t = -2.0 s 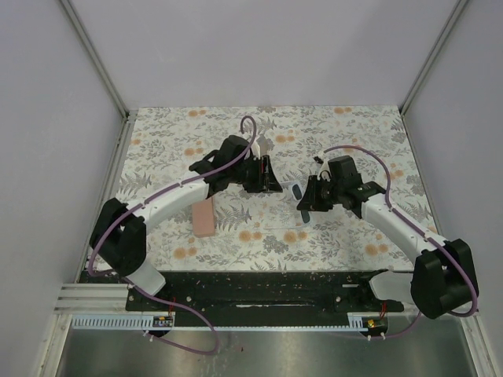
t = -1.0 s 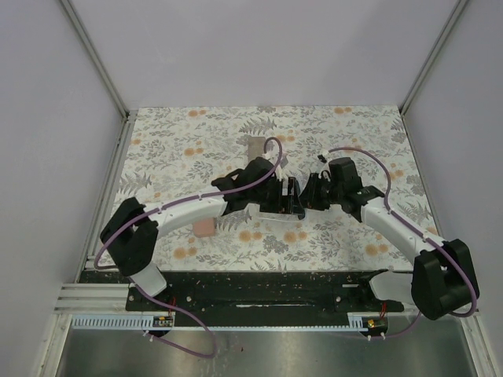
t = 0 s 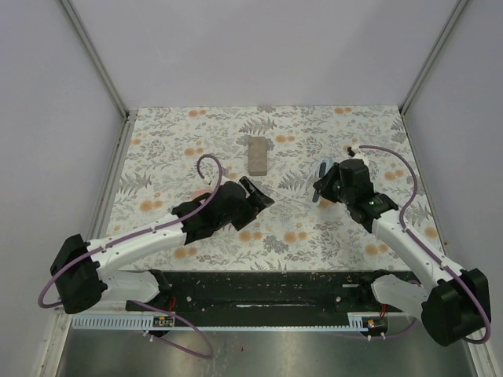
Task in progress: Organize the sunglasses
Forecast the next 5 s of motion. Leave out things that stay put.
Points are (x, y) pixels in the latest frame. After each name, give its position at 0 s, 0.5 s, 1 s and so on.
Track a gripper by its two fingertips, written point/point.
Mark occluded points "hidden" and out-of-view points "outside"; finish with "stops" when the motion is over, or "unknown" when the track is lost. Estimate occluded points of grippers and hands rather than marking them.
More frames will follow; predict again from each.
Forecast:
white sunglasses: (317, 182) (317, 178) (310, 186) (298, 196) (286, 206) (283, 207) (281, 206) (277, 199) (273, 191) (273, 186) (284, 188)
robot's left gripper: (255, 215)/(272, 200) (273, 196)/(283, 177) (281, 191)/(292, 171) (278, 192)/(295, 170) (281, 193)/(302, 175) (253, 182)/(276, 168) (259, 196)/(274, 191) (267, 194)/(280, 190) (270, 194)/(281, 189) (276, 193)/(284, 188) (253, 189)/(267, 183)
robot's right gripper: (315, 185)/(317, 186) (318, 180)/(320, 180) (309, 195)/(312, 195) (292, 204)/(295, 203) (283, 210)/(285, 209) (288, 214)/(290, 213) (277, 208)/(279, 209) (270, 198)/(270, 199) (267, 193)/(267, 194) (268, 188)/(268, 190) (279, 191)/(279, 192)

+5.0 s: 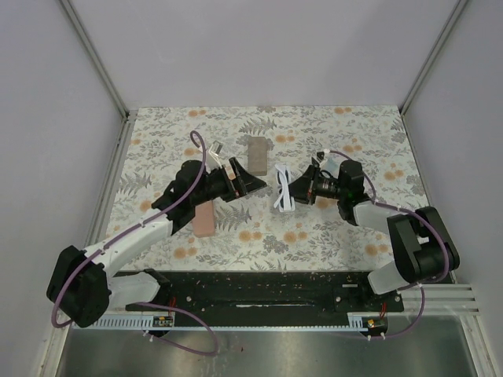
white sunglasses: (284, 188) (304, 191) (306, 195) (307, 199) (309, 203) (339, 233) (347, 240) (347, 240) (347, 240) (344, 239) (335, 231)
taupe glasses case with green lining: (257, 156) (257, 156) (257, 156) (257, 156) (257, 156) (257, 156) (257, 156) (257, 156) (256, 157) (249, 165) (248, 168)
robot's left gripper: (251, 189)/(266, 183) (242, 188)/(263, 181) (242, 190)/(264, 184) (243, 188)/(264, 183) (245, 190)/(266, 184) (262, 196)/(284, 194) (242, 168)/(267, 164) (241, 166)/(265, 164) (248, 166)/(264, 164) (240, 172)/(257, 170) (237, 180)/(254, 178)
robot's right gripper: (280, 191)/(280, 193) (302, 191)/(308, 194) (304, 199)/(326, 205) (303, 193)/(309, 195) (297, 194)/(299, 195) (298, 190)/(307, 193) (317, 195)/(341, 202) (333, 214)/(357, 228) (337, 222)/(359, 238) (336, 231)/(350, 240) (330, 220)/(337, 224)

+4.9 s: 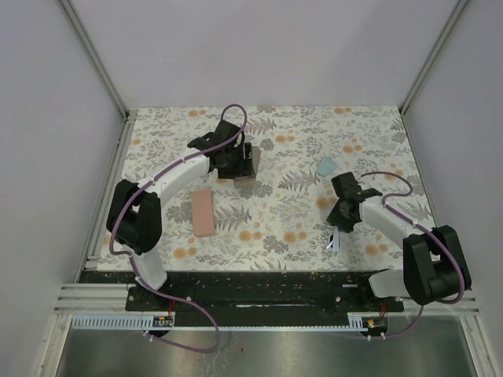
taupe glasses case with green lining: (247, 167) (258, 171) (270, 175) (281, 176) (285, 165) (289, 155) (292, 159) (295, 160) (297, 174) (296, 185) (303, 186)
robot's left gripper: (237, 177)/(254, 176) (242, 204)/(258, 201) (260, 204)/(272, 199) (272, 190)/(280, 183) (280, 174)/(282, 166) (283, 175)/(283, 166) (288, 179)/(287, 170) (285, 179)/(292, 172) (279, 193)/(295, 190) (269, 196)/(291, 192) (243, 195)/(265, 189)
robot's right gripper: (332, 224)/(339, 228) (309, 192)/(328, 200) (285, 189)/(300, 196) (286, 180)/(297, 186) (294, 163)/(295, 170) (295, 160)/(293, 167) (295, 160)/(293, 165) (297, 161)/(301, 167) (300, 179)/(311, 187) (298, 185)/(310, 192) (301, 185)/(319, 188)

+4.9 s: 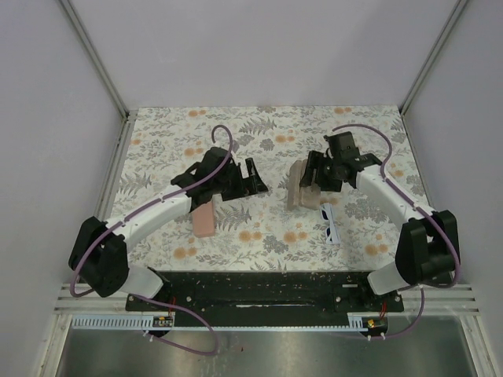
taupe glasses case with green lining: (303, 185) (301, 190) (297, 192) (292, 195) (288, 196) (284, 196) (270, 187) (265, 186) stops
light blue cleaning cloth: hidden (326, 166) (326, 166) (326, 166) (326, 166) (326, 166) (326, 166) (326, 165) (323, 167) (312, 184) (296, 209)
robot's left gripper: (245, 194)/(266, 189) (231, 200)/(252, 194) (227, 201)/(247, 194) (242, 213)/(262, 207) (262, 204)/(279, 197) (268, 191)/(272, 189) (255, 177)/(260, 174) (245, 179)/(256, 175) (238, 171)/(250, 167) (235, 171)/(247, 166) (232, 176)/(244, 172)
robot's right gripper: (301, 184)/(319, 188) (294, 190)/(312, 181) (264, 194)/(288, 187) (304, 197)/(321, 199) (327, 188)/(339, 193) (333, 174)/(343, 180) (326, 155)/(337, 159) (320, 156)/(329, 158) (322, 162)/(322, 162) (303, 175)/(303, 175) (296, 206)/(296, 206)

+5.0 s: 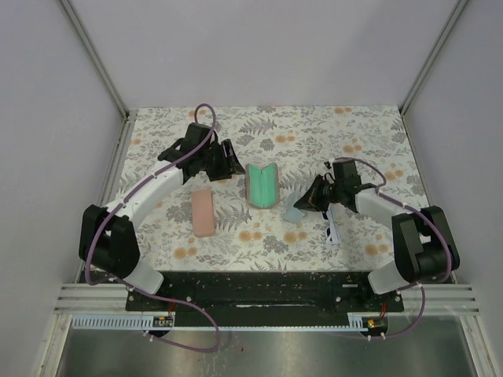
light blue cleaning cloth: (296, 209) (301, 219) stops
robot's left gripper: (232, 176)/(244, 171) (247, 187)/(260, 185) (270, 207)/(284, 209) (278, 201)/(292, 205) (296, 194)/(307, 201) (304, 202)/(313, 209) (309, 207)/(314, 211) (309, 207)/(310, 208) (307, 203)/(309, 204) (300, 198)/(309, 203) (306, 202)/(315, 209)
robot's right gripper: (295, 205)/(295, 205) (302, 215)/(310, 222) (311, 207)/(317, 211) (312, 208)/(317, 210) (317, 225)/(324, 229) (313, 234)/(319, 237) (313, 235)/(319, 239) (310, 234)/(317, 237) (310, 235)/(310, 235) stops

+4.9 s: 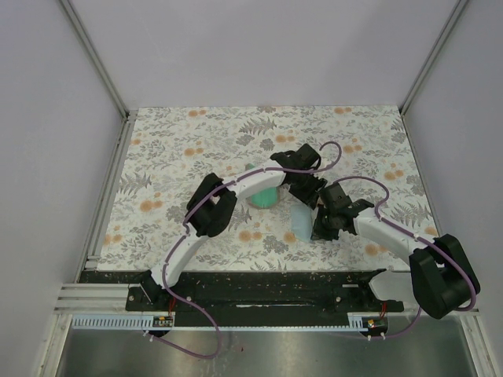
light blue cleaning cloth: (301, 221) (301, 221) (301, 221) (298, 217) (289, 205) (277, 192) (268, 188) (259, 184) (258, 183) (261, 185) (265, 186)
robot's left gripper: (305, 202)/(314, 208) (307, 204)/(313, 208) (307, 203)/(308, 204) (298, 202)/(298, 202) (297, 187)/(297, 187) (281, 177)/(281, 177) (263, 169)/(263, 169) (257, 166)/(257, 166) (256, 162)/(256, 162) (262, 166)/(262, 166) (271, 167)/(271, 167)
robot's right gripper: (312, 238)/(312, 238) (312, 237)/(312, 237) (312, 237)/(312, 237) (308, 228)/(308, 228) (299, 213)/(299, 213) (281, 207)/(281, 207) (268, 198)/(268, 198) (261, 192)/(261, 192) (258, 193)/(258, 193) (265, 198)/(265, 198) (273, 201)/(273, 201)

